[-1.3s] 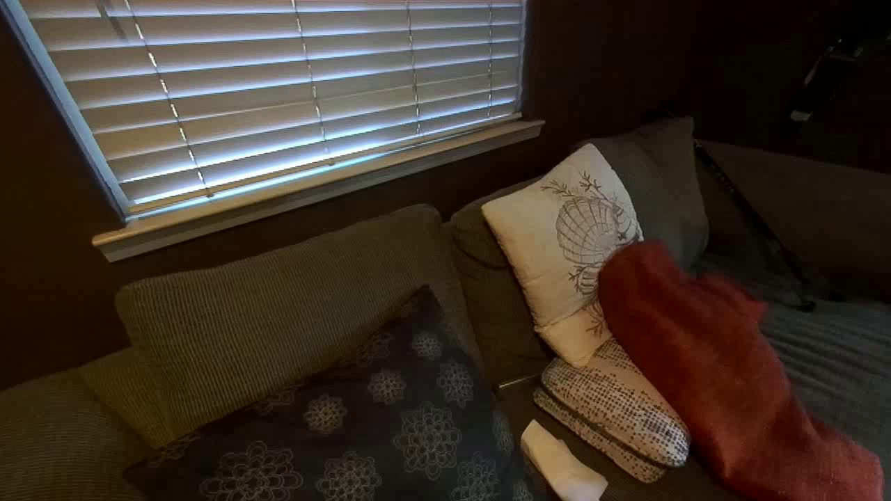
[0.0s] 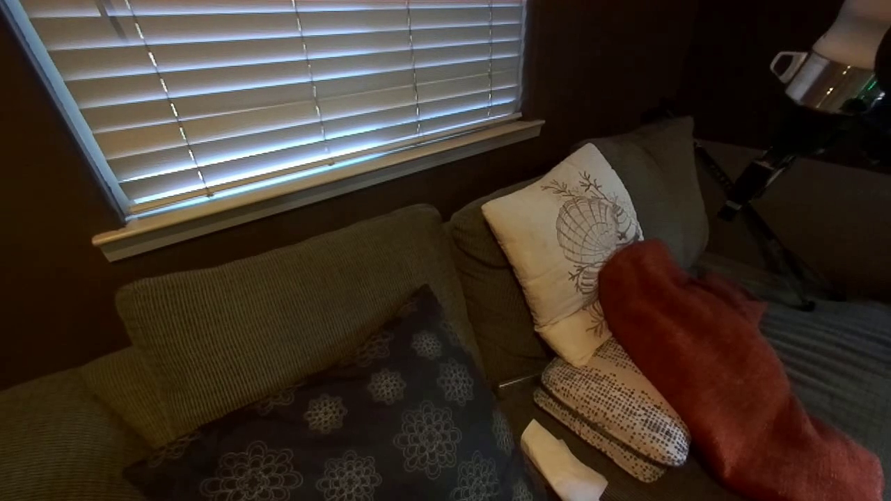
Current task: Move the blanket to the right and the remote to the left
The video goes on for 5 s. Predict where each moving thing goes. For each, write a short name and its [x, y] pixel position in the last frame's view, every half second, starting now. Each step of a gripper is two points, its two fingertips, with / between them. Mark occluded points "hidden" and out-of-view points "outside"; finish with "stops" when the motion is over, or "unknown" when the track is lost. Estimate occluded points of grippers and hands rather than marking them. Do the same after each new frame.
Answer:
red blanket: [721, 377] [721, 377] [721, 377] [721, 377] [721, 377] [721, 377] [721, 377] [723, 377] [728, 377] [735, 377] [741, 376]
gripper: [748, 197]/[722, 218] [710, 232]/[676, 250] [699, 238]/[665, 256] [693, 262]/[658, 278] [666, 282]/[634, 303] [646, 295]/[615, 315] [635, 303]/[615, 317] [632, 308]/[628, 311] [643, 299]/[641, 301] [672, 271]/[670, 273] [706, 258]/[704, 260]

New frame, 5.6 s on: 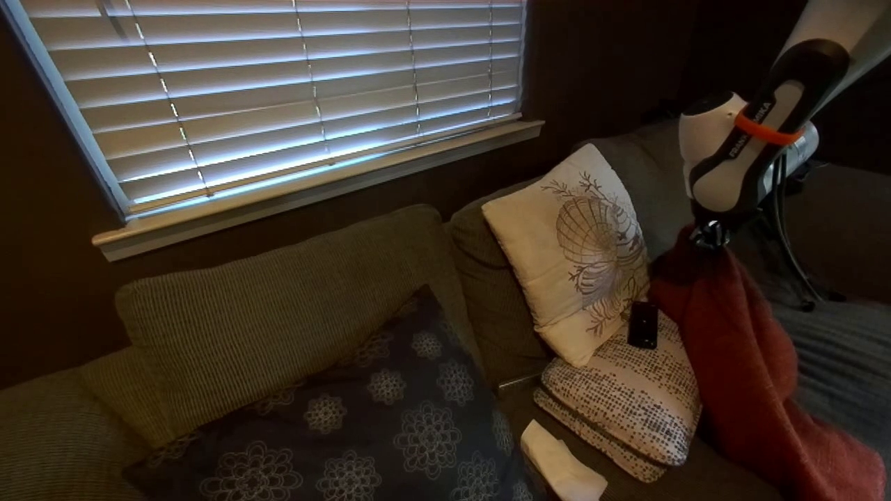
gripper: [719, 252]/[716, 254] [725, 251]/[721, 253] [722, 245]/[699, 257] [734, 246]/[699, 267] [710, 265]/[678, 285] [667, 289]/[633, 302] [666, 297]/[629, 306] [669, 313]/[631, 320] [659, 318]/[620, 322] [654, 322]/[627, 325] [643, 323]/[629, 325]

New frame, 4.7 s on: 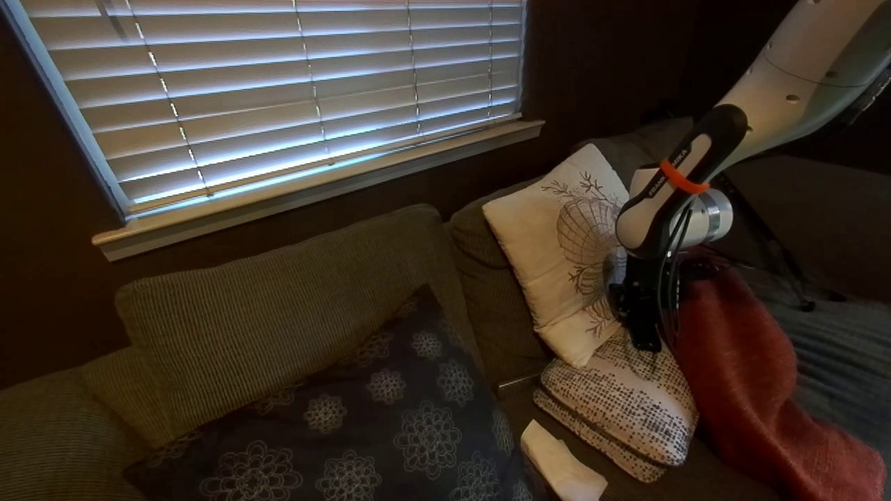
black remote control: [643, 327] [641, 331] [641, 332] [643, 331] [644, 331] [645, 331] [648, 331] [650, 336] [657, 356] [654, 372] [641, 378]
gripper: [652, 322]/[628, 324] [635, 324]/[629, 325] [636, 327]/[623, 329] [649, 325]/[617, 332] [663, 320]/[626, 328] [657, 323]/[620, 330] [655, 332]/[630, 337] [655, 335]/[632, 342] [667, 354]/[647, 367] [664, 368]/[651, 388] [646, 369]/[638, 393]

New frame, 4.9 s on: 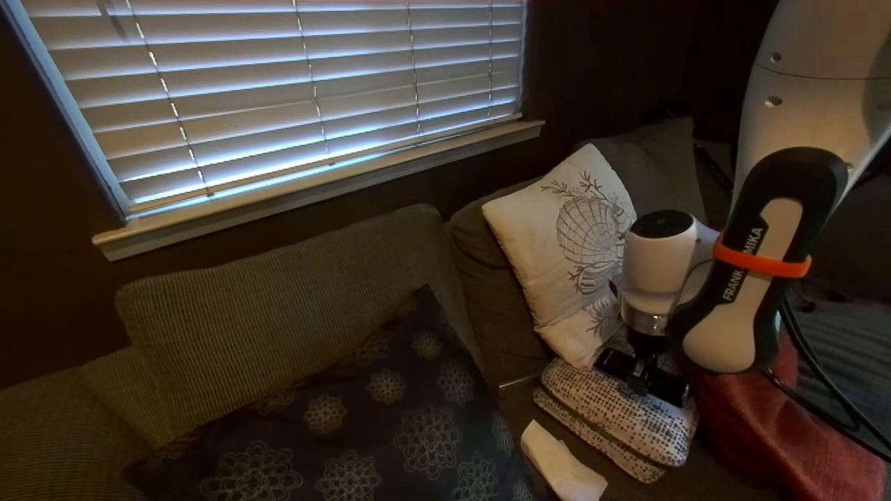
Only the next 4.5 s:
black remote control: [642, 377] [635, 382] [628, 386] stops
gripper: [648, 369]/[639, 392] [637, 368]/[630, 392] [630, 358]/[621, 394] [630, 356]/[620, 393] [634, 350]/[623, 387] [663, 323]/[650, 356] [697, 287]/[679, 315] [719, 264]/[694, 286] [746, 237]/[717, 256] [780, 218]/[750, 236]

